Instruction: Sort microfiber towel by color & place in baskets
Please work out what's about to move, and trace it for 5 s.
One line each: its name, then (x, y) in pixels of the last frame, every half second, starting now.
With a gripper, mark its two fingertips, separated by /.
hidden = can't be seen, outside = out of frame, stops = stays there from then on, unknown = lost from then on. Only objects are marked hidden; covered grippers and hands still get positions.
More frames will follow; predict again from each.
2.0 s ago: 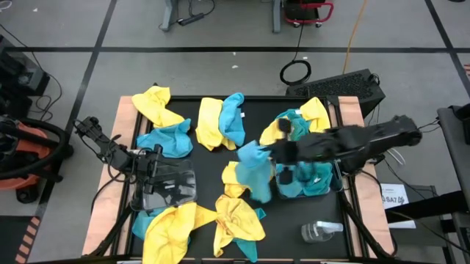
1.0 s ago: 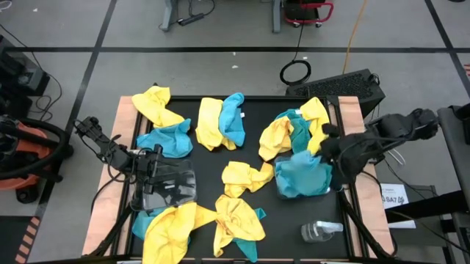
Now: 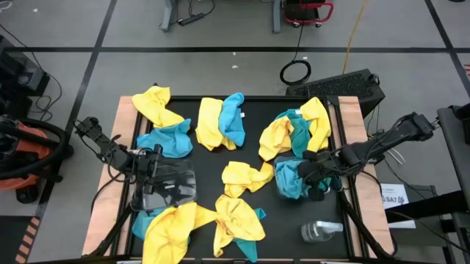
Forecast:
robot's left gripper: (178, 168)/(175, 180) (178, 168)/(175, 180) (178, 168)/(175, 180) (178, 168)/(175, 180) (178, 168)/(175, 180) (178, 168)/(175, 180) (178, 168)/(175, 180) (178, 168)/(175, 180) (177, 166)/(174, 179) (174, 150)/(174, 163) (184, 146)/(185, 160)
robot's right gripper: (298, 181)/(298, 181) (299, 182)/(299, 182) (300, 185)/(300, 182) (296, 187)/(296, 178) (302, 182)/(302, 173) (295, 184)/(295, 175) (295, 188)/(295, 180) (295, 186)/(295, 178) (291, 184)/(290, 176) (287, 180)/(285, 171) (286, 179)/(285, 169)

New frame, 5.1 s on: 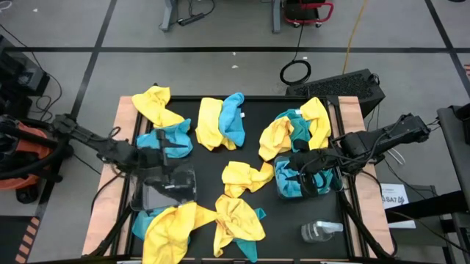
yellow microfiber towel: (246, 177) (246, 177) (246, 177) (246, 177) (247, 178) (247, 174) (240, 161) (212, 163) (174, 173) (159, 185) (165, 181)
robot's left gripper: (192, 149)/(193, 162) (232, 157)/(230, 169) (241, 161)/(239, 172) (250, 169)/(247, 179) (248, 175)/(245, 183) (248, 172)/(248, 173) (240, 158)/(240, 159) (203, 163)/(202, 163) (169, 177)/(169, 177) (160, 183)/(160, 183) (175, 187)/(175, 188)

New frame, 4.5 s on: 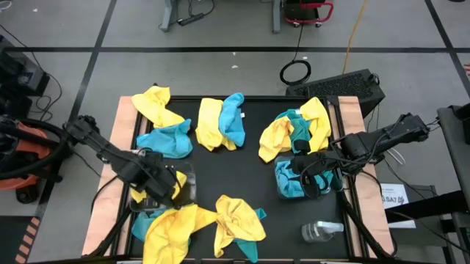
yellow microfiber towel: (159, 185) (165, 181) (171, 178) (175, 175) (176, 173) stops
yellow microfiber towel: (173, 232) (173, 232) (173, 232) (173, 232) (173, 232) (173, 232) (173, 232) (173, 232) (173, 232) (173, 232) (178, 204)
clear plastic basket: (164, 187) (166, 185) (168, 184) (169, 182) (170, 179) stops
robot's left gripper: (160, 183)/(160, 183) (175, 187)/(175, 188) (184, 176)/(184, 177) (187, 165)/(187, 166) (189, 160)/(186, 172) (188, 180)/(184, 193) (189, 215)/(183, 229) (184, 223)/(180, 238) (187, 219)/(184, 232) (184, 227)/(184, 228) (179, 213)/(179, 214)

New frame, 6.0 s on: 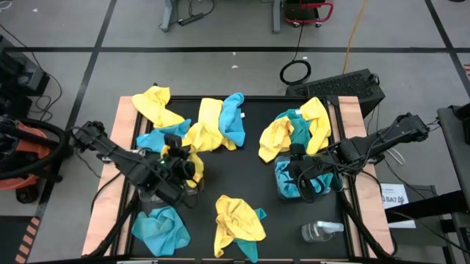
yellow microfiber towel: (189, 149) (182, 159) (173, 175) stops
blue microfiber towel: (161, 230) (161, 230) (161, 230) (161, 230) (161, 230) (161, 230) (161, 230) (161, 230) (161, 230) (169, 224) (190, 211)
robot's left gripper: (191, 146)/(191, 146) (180, 160)/(179, 161) (177, 176)/(177, 177) (174, 177)/(174, 179) (173, 171)/(171, 181) (182, 176)/(179, 187) (183, 208)/(179, 220) (174, 222)/(170, 233) (170, 224)/(166, 235) (175, 226)/(174, 227) (190, 213)/(190, 213)

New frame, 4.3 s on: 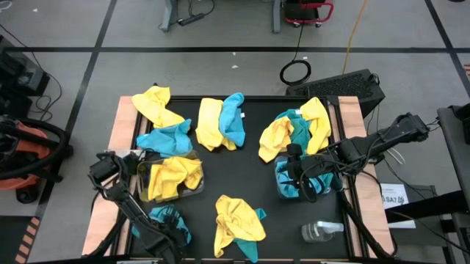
blue microfiber towel: (162, 227) (178, 218) (206, 202) (219, 183) (236, 169) (246, 163) (247, 168) (247, 170) (247, 171) (251, 167) (275, 163)
robot's left gripper: (173, 224)/(169, 232) (182, 221)/(182, 221) (203, 198)/(202, 198) (216, 175)/(216, 175) (240, 159)/(240, 159) (252, 160)/(252, 161) (258, 167)/(258, 168) (259, 169)/(259, 170) (252, 166)/(251, 176) (234, 160)/(233, 171) (223, 163)/(222, 174)
robot's right gripper: (281, 183)/(278, 173) (281, 183)/(278, 173) (279, 183)/(277, 173) (273, 184)/(270, 170) (260, 177)/(258, 158) (249, 169)/(249, 152) (245, 171)/(244, 153) (245, 167)/(245, 165) (247, 168)/(247, 167) (255, 162)/(255, 162) (278, 158)/(278, 157)

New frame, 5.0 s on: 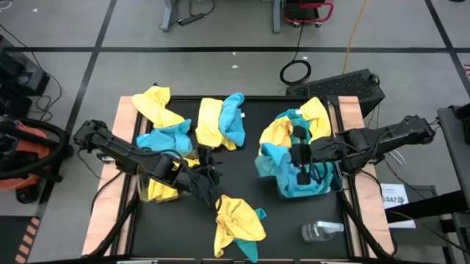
blue microfiber towel: (275, 163) (296, 168) (299, 174) (298, 178) stops
robot's left gripper: (223, 163)/(222, 174) (221, 167)/(220, 178) (221, 169)/(220, 179) (221, 170)/(220, 180) (221, 170)/(221, 180) (221, 170)/(220, 180) (221, 170)/(220, 180) (221, 170)/(220, 180) (221, 170)/(220, 180) (222, 170)/(221, 180) (224, 180)/(221, 191)
robot's right gripper: (278, 158)/(278, 157) (302, 164)/(302, 164) (311, 170)/(310, 170) (314, 180)/(314, 179) (311, 183)/(311, 183) (312, 186)/(312, 179) (310, 184)/(310, 176) (308, 179)/(308, 170) (303, 182)/(302, 177) (300, 183)/(300, 182) (298, 184)/(298, 178)

